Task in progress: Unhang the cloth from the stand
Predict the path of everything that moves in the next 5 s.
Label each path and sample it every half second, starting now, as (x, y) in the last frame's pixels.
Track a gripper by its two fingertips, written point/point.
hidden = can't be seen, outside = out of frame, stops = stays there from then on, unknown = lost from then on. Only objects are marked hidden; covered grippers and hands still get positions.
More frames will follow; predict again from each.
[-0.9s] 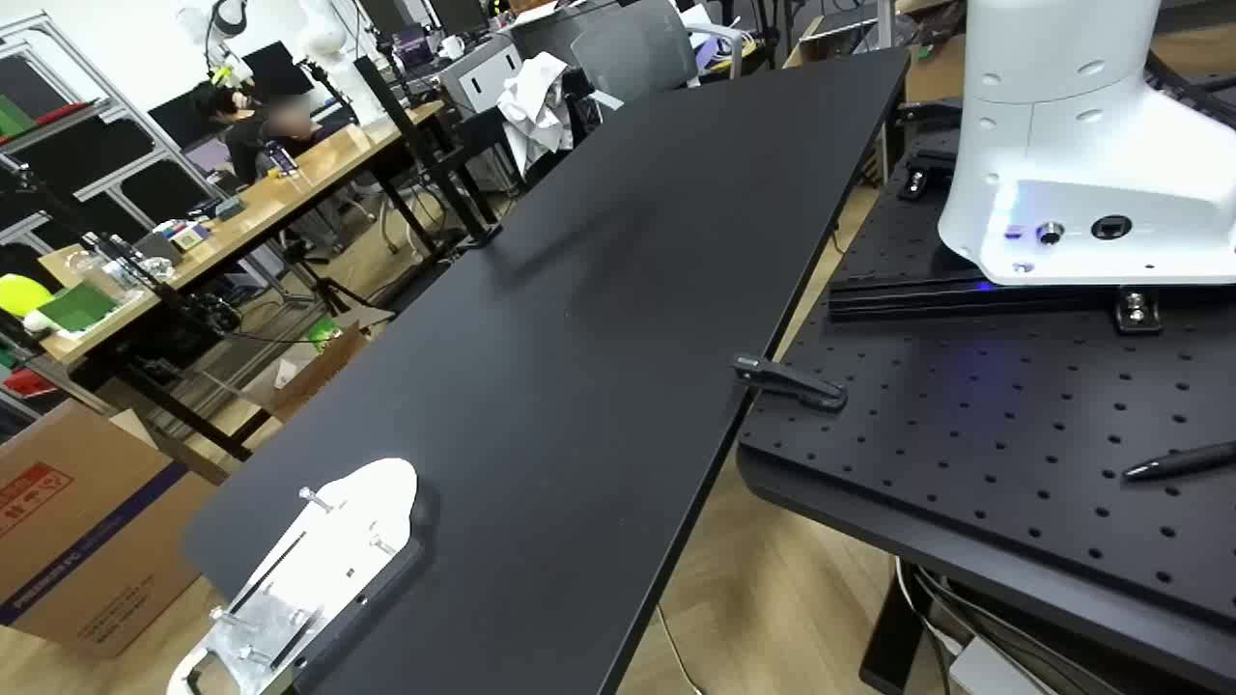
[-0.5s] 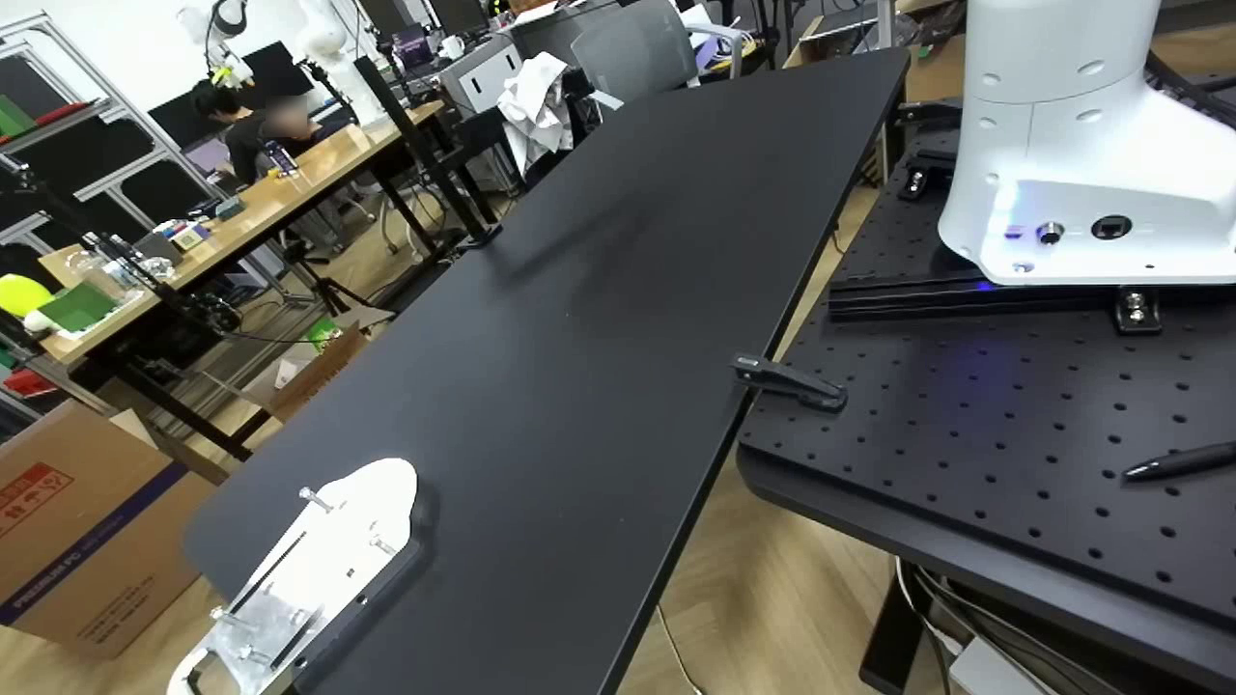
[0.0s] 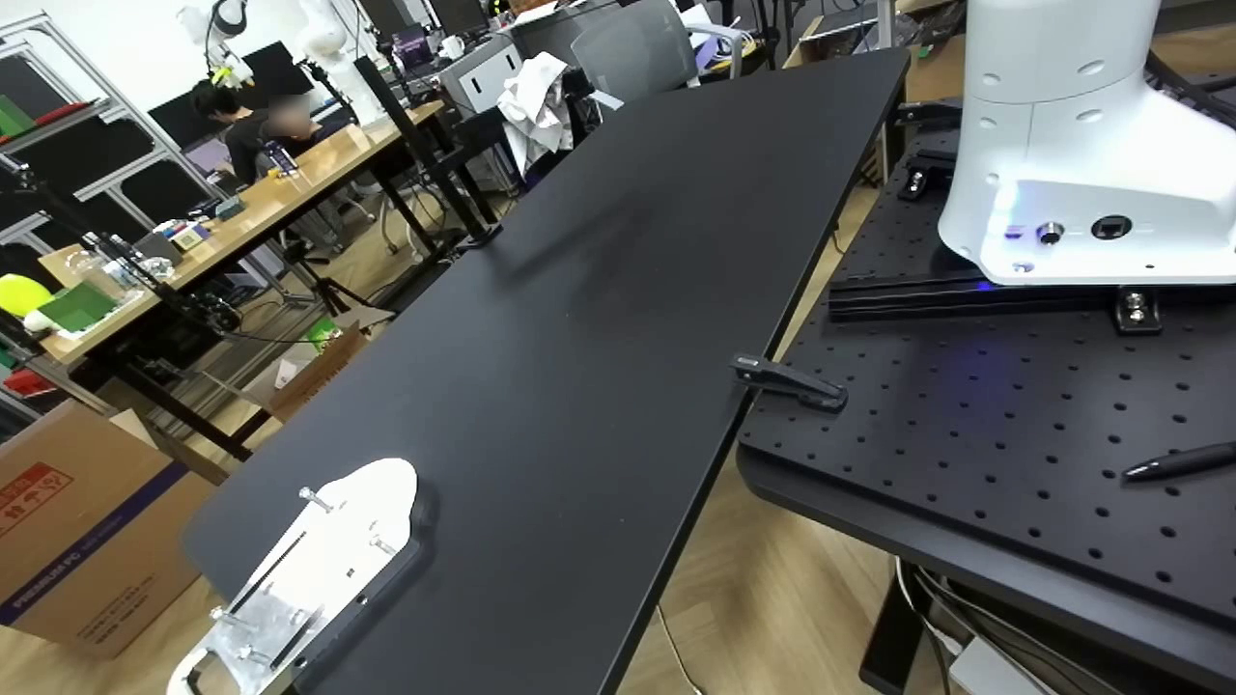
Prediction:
white cloth: (535, 108) (535, 108) (535, 108) (535, 108) (535, 108) (535, 108) (534, 107) (524, 101) (522, 102) (538, 122) (568, 171)
black robot gripper: outside outside outside outside (511, 36)/(531, 15) (522, 67)/(543, 42) (537, 79)/(550, 55) (525, 66)/(534, 51) (518, 62)/(524, 54) (527, 83)/(533, 76) (557, 127)/(562, 118)

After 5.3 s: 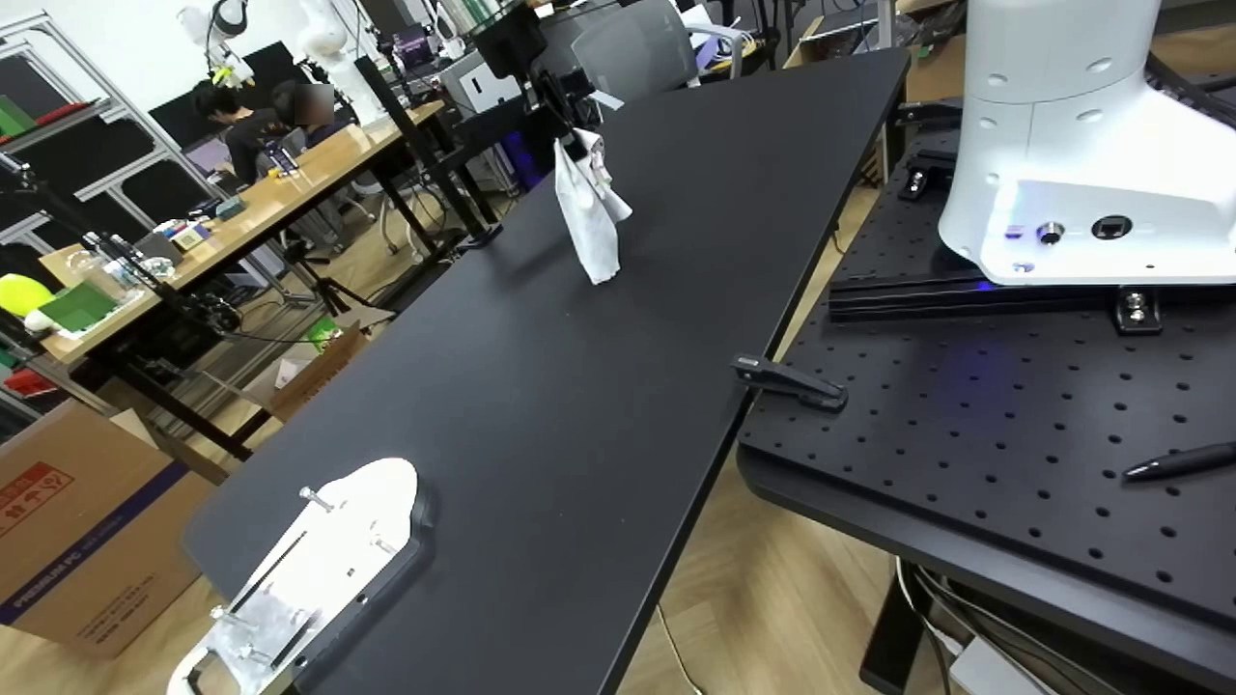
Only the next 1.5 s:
white cloth: (589, 205) (593, 221) (608, 228) (628, 230)
black robot gripper: (577, 156)/(583, 147) (599, 182)/(605, 173) (593, 192)/(601, 176) (573, 194)/(584, 168)

